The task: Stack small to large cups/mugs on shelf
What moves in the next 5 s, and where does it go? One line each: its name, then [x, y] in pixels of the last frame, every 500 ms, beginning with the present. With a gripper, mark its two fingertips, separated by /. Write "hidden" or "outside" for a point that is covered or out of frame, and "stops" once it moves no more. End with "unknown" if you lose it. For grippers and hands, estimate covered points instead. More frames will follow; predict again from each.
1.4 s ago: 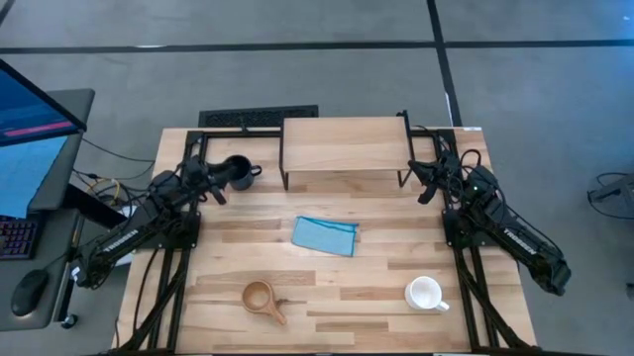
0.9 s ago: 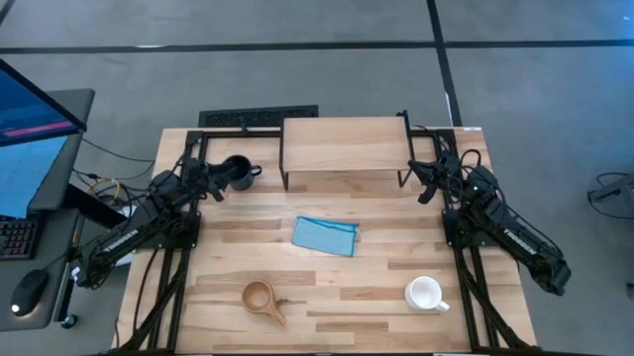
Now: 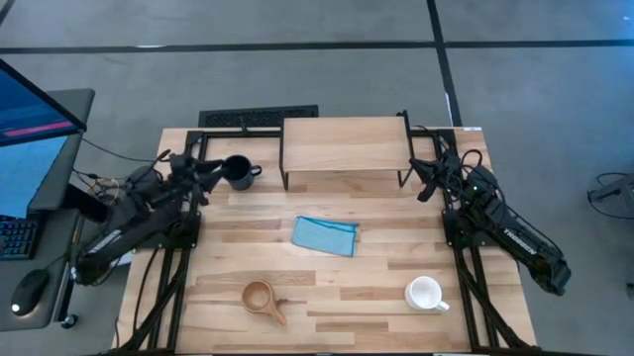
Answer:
wooden cup with handle: [262, 300] [262, 300] [262, 300] [262, 300] [262, 300] [262, 300] [262, 300] [262, 300] [262, 300] [262, 298] [280, 267]
robot's left gripper: [223, 161]/[226, 168] [233, 178]/[235, 186] [230, 198]/[235, 208] [241, 233]/[246, 244] [241, 259]/[246, 270] [254, 270]/[260, 281] [243, 280]/[252, 289] [240, 283]/[250, 291] [245, 286]/[254, 293] [249, 287]/[250, 288] [266, 261]/[267, 262]

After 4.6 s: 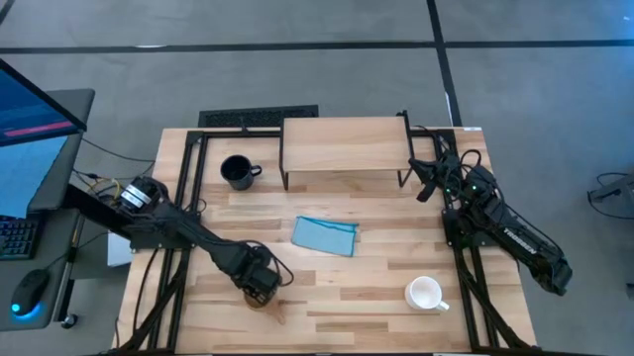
wooden cup with handle: [263, 298] [284, 259] [306, 221] [300, 180] [293, 139] [295, 140] stops
robot's left gripper: [251, 285]/[252, 286] [272, 254]/[274, 255] [294, 204]/[294, 205] [295, 155]/[295, 157] [287, 120]/[287, 121] [297, 112]/[297, 114] [295, 123]/[295, 124] stops

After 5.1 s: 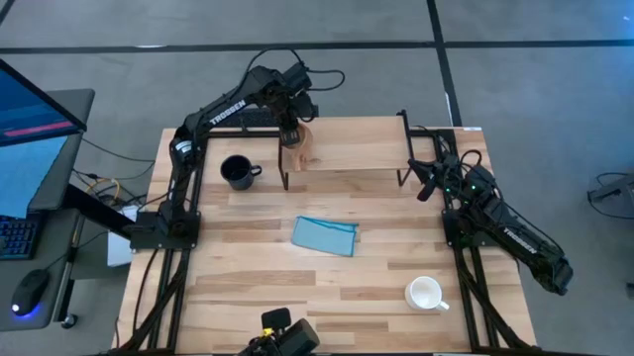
robot's left gripper: [293, 128]/[293, 129] [294, 128]/[295, 129] [294, 126]/[295, 130] [303, 122]/[304, 125] [302, 119]/[303, 123] [303, 116]/[304, 122] [302, 116]/[303, 123] [301, 113]/[303, 123] [300, 113]/[303, 124] [300, 111]/[302, 122] [300, 100]/[304, 111]

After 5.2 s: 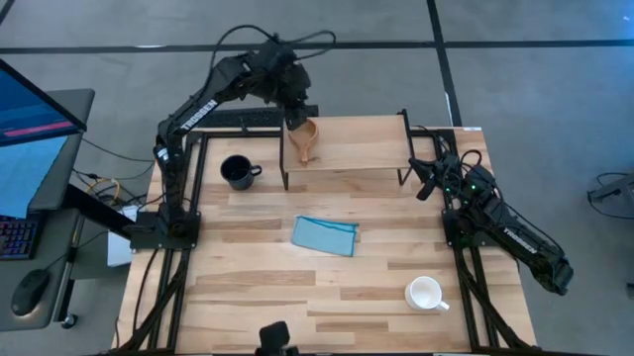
robot's left gripper: [306, 98]/[310, 109] [310, 90]/[313, 99] [308, 76]/[309, 80] [272, 92]/[273, 93] [236, 126]/[236, 126] [230, 144]/[230, 145] [231, 147]/[232, 148] [230, 146]/[232, 148] [230, 145]/[234, 151] [232, 158]/[237, 166] [233, 164]/[238, 172]

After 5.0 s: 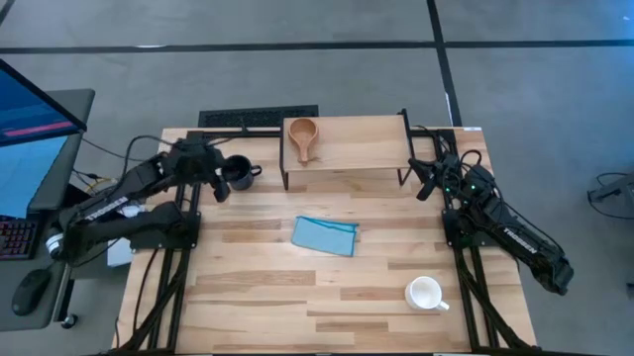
black mug: [239, 172] [239, 172] [238, 172] [233, 173] [229, 175] [235, 179] [262, 193] [295, 211] [329, 228] [335, 237] [339, 246]
robot's left gripper: [234, 162]/[239, 171] [235, 168]/[240, 177] [232, 175]/[236, 184] [232, 180]/[235, 186] [234, 189]/[234, 189] [238, 189]/[238, 189] [260, 193]/[260, 193] [290, 219]/[290, 219] [322, 237]/[322, 237] [341, 251]/[341, 251] [341, 254]/[341, 255]

